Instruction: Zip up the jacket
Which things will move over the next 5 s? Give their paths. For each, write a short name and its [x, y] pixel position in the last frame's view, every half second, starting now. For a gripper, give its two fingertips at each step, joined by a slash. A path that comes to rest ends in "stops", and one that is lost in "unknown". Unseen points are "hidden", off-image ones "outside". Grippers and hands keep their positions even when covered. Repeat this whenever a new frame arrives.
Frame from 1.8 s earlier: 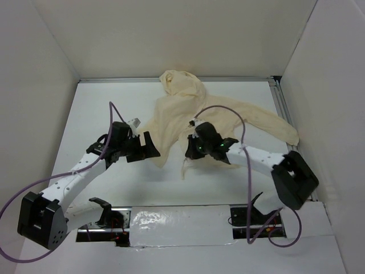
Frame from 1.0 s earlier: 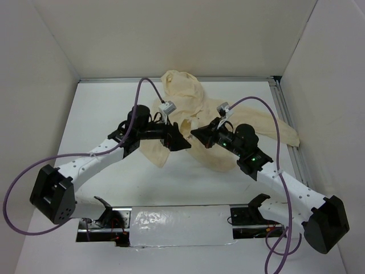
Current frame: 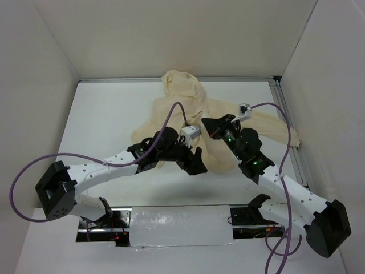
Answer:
cream hooded jacket: [205, 121] [207, 121] [207, 122] [207, 122] [207, 122] [208, 122] [210, 126] stops
robot's left gripper: [196, 159]/[207, 169] [166, 155]/[180, 159] [150, 155]/[166, 158] [148, 158]/[162, 162] [157, 160]/[157, 160] [171, 162]/[171, 162] [198, 164]/[198, 164] [192, 176]/[209, 176] [185, 175]/[202, 179] [188, 180]/[199, 184] [192, 181]/[200, 183]
robot's right gripper: [203, 118]/[203, 118] [211, 127]/[211, 127] [208, 139]/[208, 139] [208, 140]/[208, 140] [210, 138]/[210, 138] [212, 137]/[212, 137] [215, 143]/[215, 143] [220, 145]/[220, 145] stops

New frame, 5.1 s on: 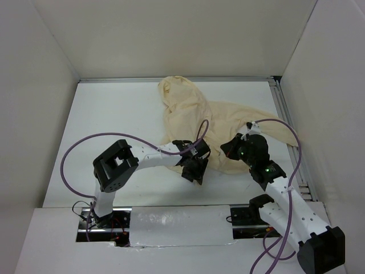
robot's left gripper: [192, 181]/[201, 183] [192, 182]/[200, 183] [199, 184]/[200, 184] [194, 176]/[194, 176] [189, 145]/[189, 145] [194, 142]/[194, 142] stops
robot's right gripper: [222, 146]/[222, 146] [223, 146]/[223, 146] [225, 145]/[225, 145] [220, 147]/[220, 147] [207, 145]/[207, 145] [201, 143]/[201, 143] [202, 140]/[202, 140] stops

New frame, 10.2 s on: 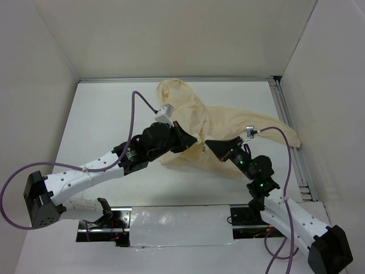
cream hooded jacket: [212, 130] [212, 130] [212, 130] [212, 130] [212, 130] [212, 130] [212, 133] [212, 138] stops
robot's left gripper: [196, 139]/[196, 139] [197, 139]/[197, 139] [197, 140]/[197, 140] [197, 141]/[197, 141] [197, 142]/[197, 142] [197, 142]/[197, 142] [198, 144]/[198, 144] [200, 150]/[200, 150] [197, 149]/[202, 152] [200, 149]/[201, 150] [203, 150]/[203, 150]

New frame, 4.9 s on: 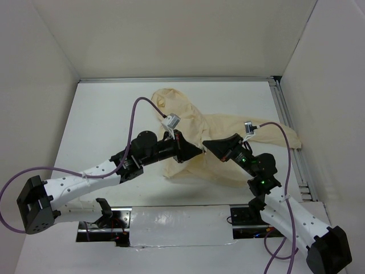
robot's left gripper: [202, 150]/[202, 150] [203, 153]/[203, 153] [203, 150]/[203, 150] [197, 159]/[197, 159] [195, 158]/[195, 158] [195, 158]/[195, 158] [195, 156]/[195, 156] [195, 162]/[195, 162] [196, 177]/[196, 177] [186, 190]/[186, 190] [171, 195]/[187, 200]
robot's right gripper: [203, 141]/[203, 141] [203, 138]/[203, 138] [200, 131]/[200, 132] [199, 143]/[209, 144] [198, 167]/[207, 163] [192, 165]/[198, 162] [195, 164]/[195, 164] [197, 155]/[197, 155] [191, 120]/[191, 120] [212, 66]/[212, 66] [205, 60]/[220, 67]

